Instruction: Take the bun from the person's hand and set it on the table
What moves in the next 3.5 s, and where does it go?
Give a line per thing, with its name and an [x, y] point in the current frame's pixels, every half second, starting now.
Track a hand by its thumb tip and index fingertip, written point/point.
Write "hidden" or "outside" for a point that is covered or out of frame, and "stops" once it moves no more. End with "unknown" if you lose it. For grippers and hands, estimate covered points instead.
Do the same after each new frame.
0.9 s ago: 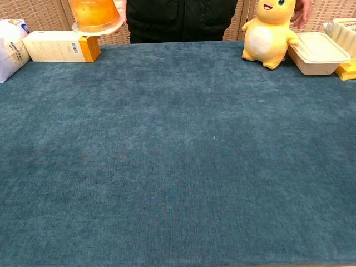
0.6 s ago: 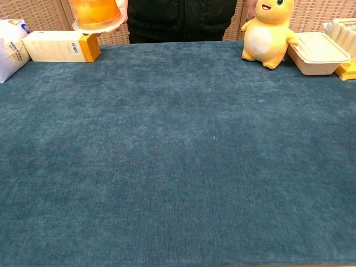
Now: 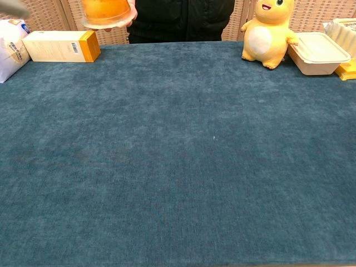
orange jelly cup (bun): [107, 8] [110, 4] [108, 2] [105, 1] hidden [21, 24] [47, 101] [57, 132]
robot hand: [28, 15]/[39, 0] [123, 12]/[136, 0] [122, 3]/[128, 0] outside outside [33, 37]/[42, 12] [48, 104]/[64, 64] outside
human hand on the left: [82, 6]/[95, 29] [85, 0]/[97, 23] [84, 0]/[96, 19] [83, 0]/[95, 13] [93, 0]/[108, 4] [97, 0]/[113, 23] [98, 0]/[116, 20] [98, 0]/[116, 18]

